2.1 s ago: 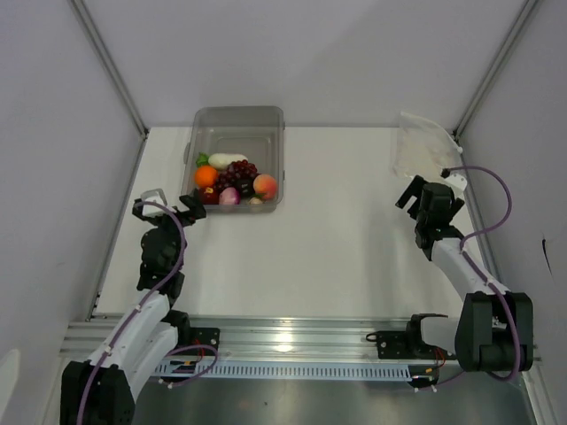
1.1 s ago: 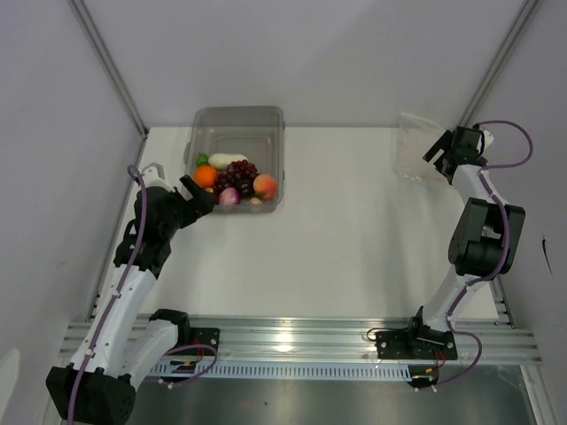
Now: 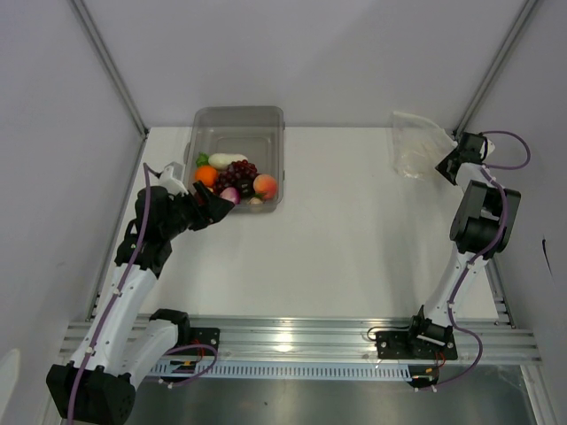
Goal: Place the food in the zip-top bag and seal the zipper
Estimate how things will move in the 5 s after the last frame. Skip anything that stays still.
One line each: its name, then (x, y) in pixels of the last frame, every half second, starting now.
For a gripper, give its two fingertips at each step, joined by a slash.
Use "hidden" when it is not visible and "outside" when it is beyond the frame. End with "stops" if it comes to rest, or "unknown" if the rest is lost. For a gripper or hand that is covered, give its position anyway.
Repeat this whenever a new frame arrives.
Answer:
clear zip-top bag: (421, 148) (413, 151) (362, 184) (360, 207) (363, 207) (363, 208) (360, 217) (366, 237) (373, 239) stops
robot's left gripper: (214, 210)/(232, 203) (228, 208)/(236, 206) (234, 208)/(239, 208) (236, 208)/(242, 209) (236, 212)/(244, 212) (236, 213)/(244, 213) (236, 214)/(244, 214) stops
robot's right gripper: (442, 170)/(449, 176) (430, 177)/(430, 177) (376, 191)/(376, 191) (399, 205)/(415, 214) (354, 157)/(381, 168) (329, 157)/(355, 165) (332, 190)/(358, 191) (330, 221)/(359, 213) (336, 215)/(365, 207) (340, 219)/(363, 213) (346, 216)/(369, 211)

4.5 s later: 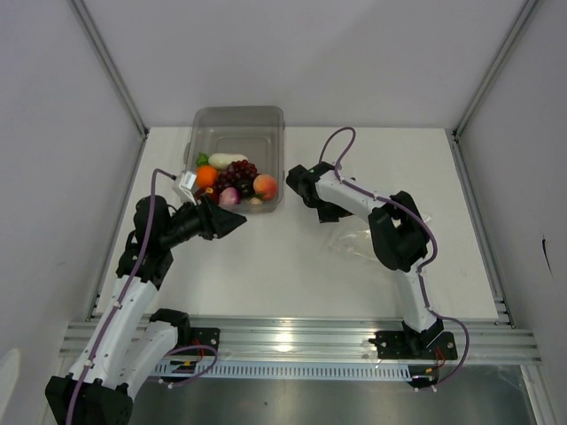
clear zip-top bag: (373, 238) (376, 239) (378, 239) (362, 239) (347, 239) (344, 239) (343, 238) (343, 234) (347, 232) (352, 234) (354, 236)
robot's left gripper: (237, 217)/(245, 217) (238, 217)/(246, 218) (239, 218)/(246, 218) (261, 232)/(268, 233) (290, 246)/(299, 244) (309, 245)/(319, 243) (315, 243)/(315, 243) (309, 245)/(309, 245) (310, 243)/(312, 243) (294, 225)/(312, 232) (264, 199)/(289, 199)
robot's right gripper: (340, 219)/(363, 213) (347, 216)/(370, 212) (368, 223)/(369, 222) (337, 213)/(337, 213) (333, 229)/(333, 229) (330, 229)/(330, 229) (335, 224)/(335, 224) (355, 212)/(355, 212) (357, 213)/(357, 213) (352, 221)/(352, 221) (353, 222)/(353, 222)

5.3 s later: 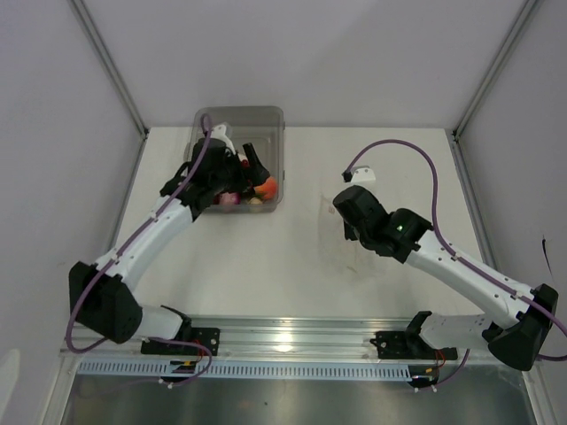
clear zip-top bag: (354, 236) (355, 237) (356, 237) (357, 239) (359, 240) (361, 241) (363, 243) stops
robot's left gripper: (241, 181)/(268, 174) (242, 176)/(269, 167) (218, 155)/(239, 141) (222, 163)/(237, 145) (223, 166)/(233, 149) (222, 174)/(232, 158) (224, 172)/(232, 157) (227, 169)/(231, 160) (220, 177)/(231, 161) (224, 178)/(239, 165) (235, 174)/(239, 171)
robot's right gripper: (353, 222)/(353, 222) (354, 222)/(354, 222) (354, 222)/(354, 222) (356, 226)/(356, 226) (356, 228)/(356, 228) (359, 228)/(359, 228) (361, 229)/(361, 229) stops

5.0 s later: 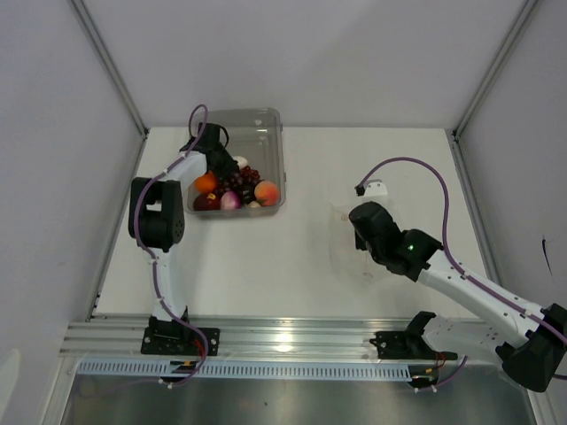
clear zip-top bag: (365, 243) (365, 243) (362, 240) (359, 237) (357, 236) (356, 236) (355, 241) (358, 243) (360, 241) (363, 241) (366, 240)
bunch of red grapes: (238, 180) (240, 181) (241, 177) (262, 178) (287, 194) (310, 210) (321, 225) (322, 235) (322, 237) (322, 240) (338, 244)
robot's left gripper: (235, 174)/(239, 171) (238, 173)/(240, 171) (239, 161)/(240, 160) (257, 146)/(258, 145) (299, 182)/(300, 182) (319, 187)/(320, 187) (332, 205)/(332, 205) (337, 218)/(338, 219) (341, 217)/(342, 218) (336, 228)/(339, 228) (327, 224)/(340, 227)
robot's right gripper: (363, 229)/(363, 229) (362, 231)/(362, 231) (360, 225)/(360, 225) (356, 220)/(356, 220) (351, 222)/(351, 222) (346, 224)/(346, 224) (344, 222)/(344, 222) (343, 218)/(343, 218) (341, 218)/(341, 218) (342, 216)/(342, 216) (345, 219)/(345, 219)

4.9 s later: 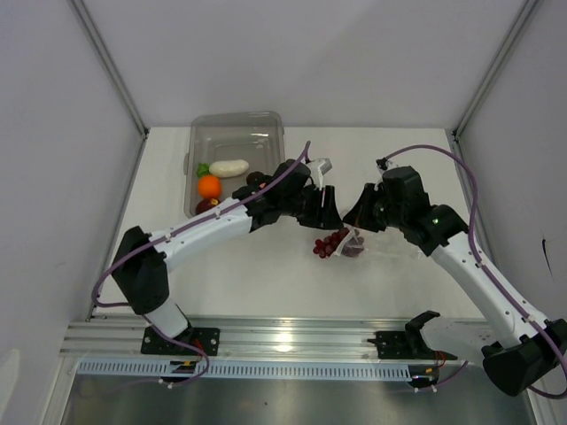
clear zip-top bag: (367, 239) (364, 241) (362, 244) (363, 245) (363, 245) (362, 243) (360, 242) (348, 249) (339, 256) (341, 253) (340, 250)
bunch of red grapes: (339, 243) (333, 246) (329, 253) (332, 255) (335, 255) (337, 253) (337, 252) (330, 254) (327, 258) (339, 259) (341, 258)
robot's left gripper: (330, 224)/(343, 226) (303, 234)/(317, 240) (297, 242)/(310, 249) (297, 244)/(311, 250) (297, 258)/(315, 263) (313, 266)/(324, 268) (319, 262)/(325, 263) (322, 261)/(324, 261) (341, 246)/(346, 248) (316, 237)/(330, 245) (262, 186)/(290, 183)
robot's right gripper: (344, 219)/(344, 219) (346, 220)/(346, 220) (345, 226)/(345, 226) (345, 227)/(345, 227) (344, 226)/(344, 226) (345, 222)/(345, 222) (345, 222)/(345, 222) (344, 225)/(344, 225) (337, 228)/(337, 228) (344, 226)/(344, 226) (351, 228)/(351, 228)

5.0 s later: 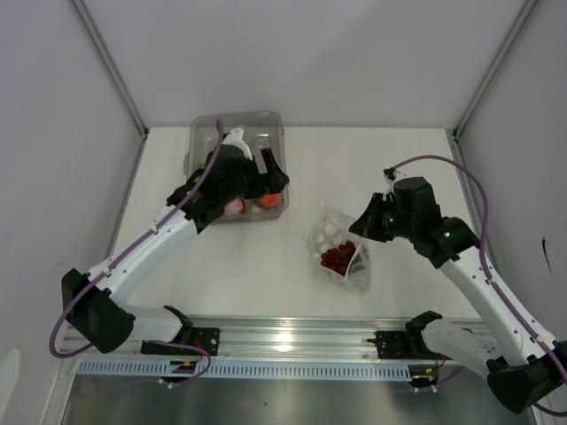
white radish with green leaves: (225, 168) (225, 168) (225, 168) (225, 168) (224, 169) (223, 172) (223, 173) (222, 169) (240, 180) (266, 195) (284, 206)
robot's left gripper: (258, 183)/(287, 178) (239, 159)/(265, 146) (233, 130)/(260, 135) (226, 138)/(246, 157) (230, 158)/(246, 178) (229, 164)/(244, 182) (226, 167)/(239, 183) (225, 166)/(235, 176) (222, 141)/(235, 150) (247, 153)/(263, 155) (307, 206)/(314, 205)
robot's right gripper: (351, 228)/(351, 228) (351, 227)/(351, 227) (353, 226)/(353, 226) (348, 230)/(348, 230) (348, 243)/(348, 243) (347, 248)/(347, 248) (342, 254)/(342, 254) (341, 252)/(341, 252) (345, 243)/(345, 243) (352, 234)/(352, 234) (353, 235)/(353, 235)

